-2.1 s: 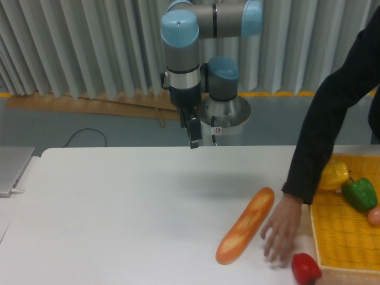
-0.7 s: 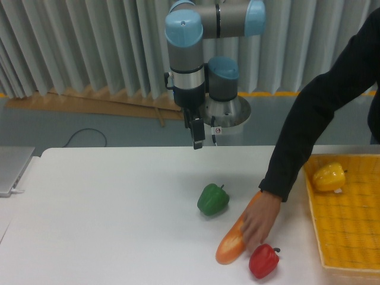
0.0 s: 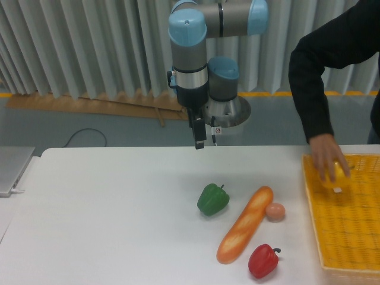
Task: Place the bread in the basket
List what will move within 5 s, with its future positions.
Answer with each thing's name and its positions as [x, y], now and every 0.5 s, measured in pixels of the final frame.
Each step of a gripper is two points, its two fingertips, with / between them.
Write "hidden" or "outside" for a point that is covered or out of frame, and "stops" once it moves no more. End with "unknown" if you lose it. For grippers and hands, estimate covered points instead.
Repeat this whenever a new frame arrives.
yellow bell pepper: [335, 175] [301, 178] [268, 181] [235, 184] stops
brown egg: [275, 211] [276, 213] [278, 215] [279, 216] [285, 211] [295, 205] [299, 200] [295, 197] [292, 195] [292, 194] [289, 196]
gripper: [199, 148]/[193, 128] [200, 148]/[194, 128] [202, 148]/[195, 128] [215, 151]/[205, 130] [225, 169]/[214, 147] [236, 186]/[222, 164] [240, 205]/[226, 182] [246, 218]/[231, 194] [247, 230]/[232, 205] [252, 236]/[237, 212] [261, 245]/[244, 220]

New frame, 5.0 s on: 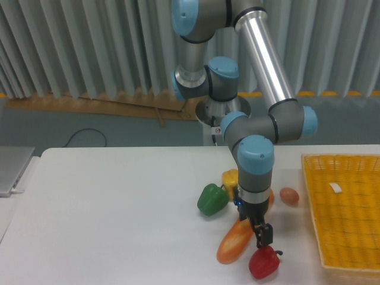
baguette bread: [245, 224] [245, 224] [245, 224] [245, 225] [246, 227] [246, 228] [249, 231] [252, 233] stops
brown egg: [289, 196] [287, 198] [287, 199] [287, 199] [287, 199] [287, 198] [287, 196] [288, 194] [289, 191] [292, 189] [295, 187]
gripper: [261, 245]/[244, 220] [261, 250]/[245, 225] [253, 242]/[238, 217] [253, 250]/[238, 225] [251, 249]/[239, 229] [249, 246]/[242, 234] [252, 245]/[245, 234] [254, 243]/[246, 232] [255, 245]/[242, 225] [270, 250]/[252, 226] [279, 252]/[261, 227]

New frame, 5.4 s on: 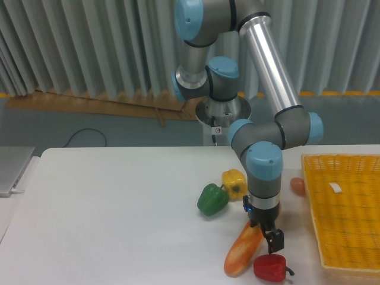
baguette bread: [252, 236] [249, 233] [249, 235] [248, 236] [245, 231] [240, 225] stops
gripper: [273, 252]/[255, 227] [267, 250]/[250, 226] [266, 253]/[248, 229] [259, 244]/[254, 238] [263, 250]/[249, 231] [267, 247]/[247, 225] [266, 244]/[244, 223] [252, 240]/[227, 224] [247, 246]/[222, 229] [245, 249]/[221, 231] [240, 247]/[226, 235]

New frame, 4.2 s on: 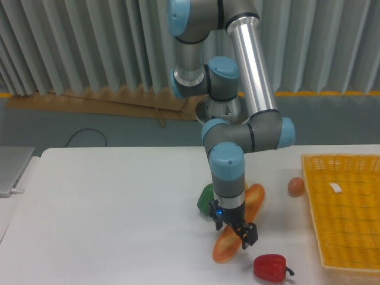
baguette bread: [239, 223] [239, 223] [240, 223] [245, 220] [255, 212] [266, 196] [299, 191] [331, 193] [344, 201] [345, 211] [346, 216]
gripper: [245, 246]/[221, 229] [245, 249]/[221, 231] [238, 245]/[228, 236] [246, 241]/[237, 235] [257, 229]/[246, 223] [268, 208]/[256, 202] [307, 198]/[294, 193] [339, 204]/[325, 199] [358, 208]/[344, 203] [370, 214]/[341, 203] [374, 215]/[340, 200]

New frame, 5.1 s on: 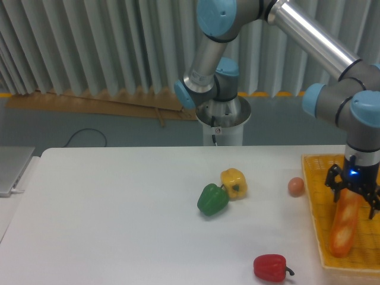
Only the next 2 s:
gripper: [374, 216]/[340, 200] [313, 222]/[288, 200] [274, 198]/[258, 175] [256, 183]/[245, 158] [239, 172]/[229, 148]

